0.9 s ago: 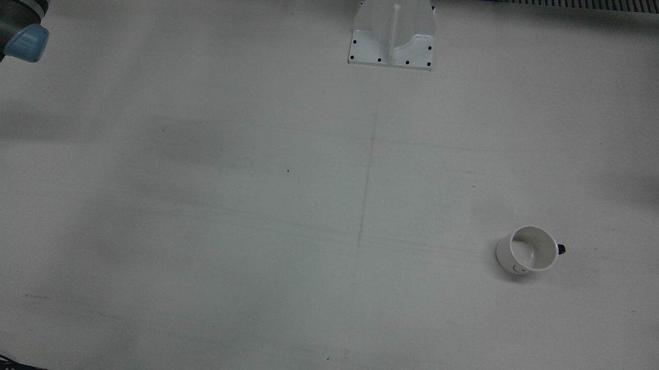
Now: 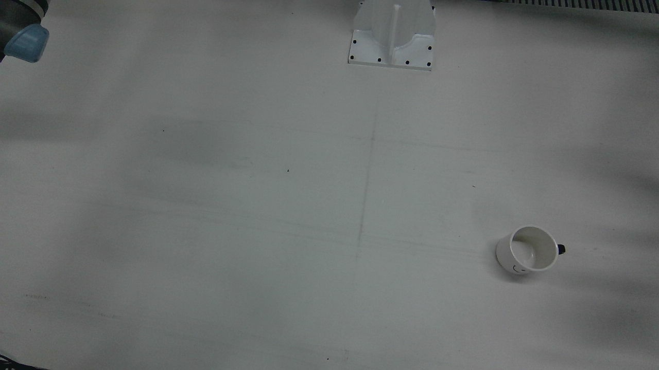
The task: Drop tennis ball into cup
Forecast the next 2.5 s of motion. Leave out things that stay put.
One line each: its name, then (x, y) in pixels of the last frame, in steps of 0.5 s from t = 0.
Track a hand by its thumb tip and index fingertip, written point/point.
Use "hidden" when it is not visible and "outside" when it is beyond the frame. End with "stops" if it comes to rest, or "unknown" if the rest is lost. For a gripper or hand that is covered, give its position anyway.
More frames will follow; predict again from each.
yellow-green tennis ball: hidden hidden hidden (570, 241) (547, 247) (527, 252)
white and black robot hand: outside outside outside (574, 218)/(556, 274) (585, 222)/(575, 276) (595, 225)/(590, 277)

